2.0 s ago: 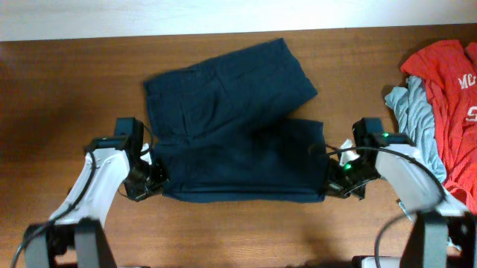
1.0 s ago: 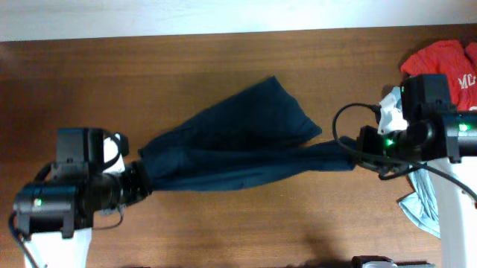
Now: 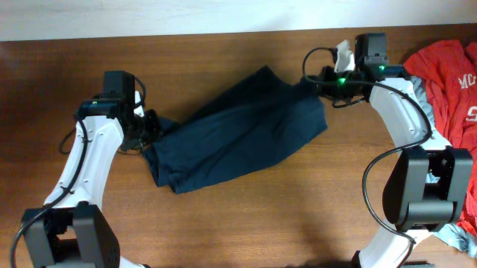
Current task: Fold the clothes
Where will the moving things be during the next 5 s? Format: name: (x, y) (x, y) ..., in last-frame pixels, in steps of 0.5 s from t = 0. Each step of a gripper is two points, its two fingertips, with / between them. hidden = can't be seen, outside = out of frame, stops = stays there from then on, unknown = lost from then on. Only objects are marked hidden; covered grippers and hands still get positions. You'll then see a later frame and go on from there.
navy blue shorts: (237, 134) (236, 134) (236, 134) (235, 134) (242, 139) (256, 151) (256, 152) (253, 153) (244, 152) (244, 150) (234, 151)
robot's left gripper: (150, 139)/(158, 135) (123, 137)/(140, 129) (176, 127)/(176, 127) (182, 134)/(182, 134) (161, 135)/(161, 135) (174, 121)/(178, 122) (196, 167)/(200, 168) (181, 177)/(185, 176) (171, 171)/(176, 170) (169, 172)/(174, 171) (151, 168)/(164, 165)
robot's right gripper: (308, 85)/(312, 86) (302, 89)/(326, 98) (299, 109)/(300, 109) (270, 130)/(270, 130) (281, 146)/(282, 146) (288, 130)/(288, 130) (284, 124)/(288, 124) (281, 127)/(285, 127) (271, 130)/(271, 130) (293, 115)/(293, 115) (321, 119)/(321, 119)

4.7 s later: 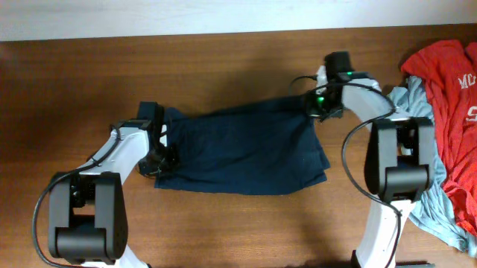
navy blue shorts: (244, 150) (228, 152) (222, 153) (222, 153) (224, 152) (227, 151) (227, 151) (227, 151) (227, 151) (229, 151) (234, 150)
robot's left gripper: (167, 172)/(172, 170) (143, 150)/(160, 145) (165, 121)/(172, 121) (183, 138)/(187, 139) (156, 131)/(162, 132) (129, 104)/(141, 105) (93, 96)/(112, 94) (85, 154)/(113, 145) (134, 167)/(160, 152) (146, 159)/(164, 147) (154, 159)/(162, 153)
robot's right gripper: (310, 114)/(310, 114) (320, 112)/(321, 112) (276, 122)/(277, 122) (257, 149)/(258, 148) (296, 139)/(296, 139) (311, 139)/(313, 139) (303, 108)/(320, 107) (306, 103)/(329, 101) stops

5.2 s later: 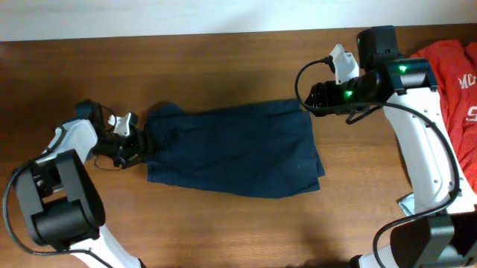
navy blue shorts: (234, 150) (234, 150) (234, 150) (232, 150) (230, 150) (233, 151) (222, 153) (214, 155) (223, 154) (218, 151) (222, 149)
robot's left gripper: (147, 159)/(164, 148) (148, 151)/(168, 143) (155, 149)/(172, 142) (156, 151)/(173, 143) (149, 154)/(167, 144) (171, 153)/(175, 152) (164, 162)/(165, 161) (137, 149)/(139, 149) (155, 143)/(157, 143) (151, 142)/(152, 142) (151, 123)/(153, 124)
robot's right gripper: (306, 105)/(329, 104) (307, 113)/(320, 113) (256, 138)/(256, 138) (227, 158)/(227, 158) (226, 159)/(226, 159) (226, 159)/(226, 159) (228, 159)/(228, 159) (255, 129)/(255, 129) (259, 133)/(259, 133) (261, 133)/(261, 133) (283, 125)/(283, 125)

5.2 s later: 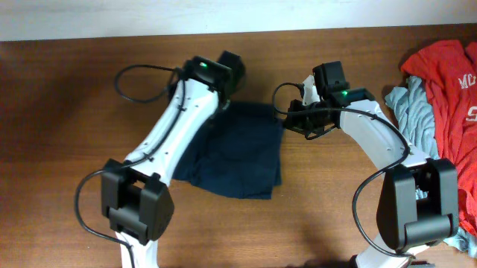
navy blue shorts: (230, 148) (259, 155) (240, 144) (235, 134) (234, 128) (213, 120) (202, 121) (218, 118) (218, 122) (225, 119) (234, 113)
robot's left gripper: (175, 118)/(177, 118) (205, 127)/(207, 128) (169, 113)/(171, 113) (197, 105)/(199, 105) (170, 100)/(172, 100) (177, 86)/(179, 86) (126, 97)/(128, 97) (197, 106)/(199, 106) (200, 120)/(202, 121) (174, 91)/(175, 91) (174, 80)/(176, 81)
robot's right gripper: (283, 125)/(283, 125) (300, 130)/(300, 130) (273, 129)/(273, 129) (251, 136)/(251, 136) (274, 130)/(274, 130) (293, 122)/(293, 122) stops

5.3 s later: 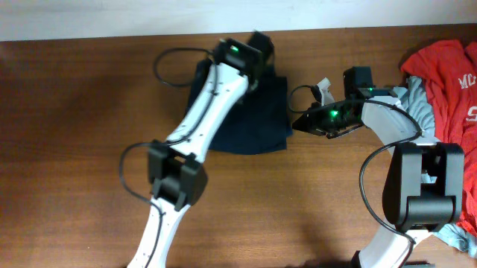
navy blue shorts: (240, 110) (227, 109) (215, 107) (206, 106) (203, 108) (214, 117) (220, 122) stops
robot's left gripper: (209, 95)/(211, 95) (206, 102)/(208, 103) (156, 91)/(158, 91) (141, 94)/(144, 94) (146, 94)/(149, 94) (148, 95)/(154, 94) (146, 93)/(152, 93) (115, 97)/(137, 92) (55, 129)/(85, 115) (127, 138)/(152, 126) (149, 110)/(149, 110)
robot's right gripper: (293, 127)/(293, 127) (294, 128)/(294, 128) (295, 130)/(295, 130) (246, 111)/(246, 111) (237, 125)/(237, 125) (246, 142)/(246, 142) (282, 150)/(282, 150) stops

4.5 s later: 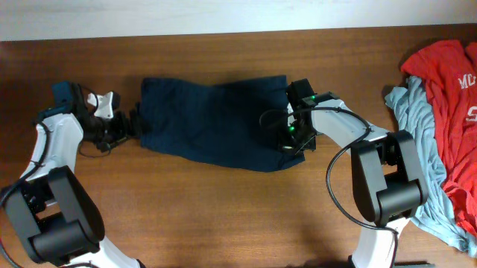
robot's left gripper: (127, 138)/(152, 126) (149, 110)/(149, 110) (135, 112)/(135, 112) (162, 97)/(163, 97) (116, 126)/(142, 122) (184, 106)/(184, 106) (175, 130)/(177, 130) (147, 120)/(156, 119) (173, 115)/(186, 116) (169, 119)/(183, 121) (162, 131)/(177, 132)
robot's right gripper: (284, 151)/(284, 151) (284, 151)/(284, 151) (284, 151)/(284, 151) (284, 151)/(284, 151) (284, 151)/(284, 151) (284, 152)/(284, 152) (285, 152)/(285, 152) (285, 153)/(285, 153) (296, 123)/(309, 125) (306, 127)/(321, 129) (292, 133)/(305, 134)

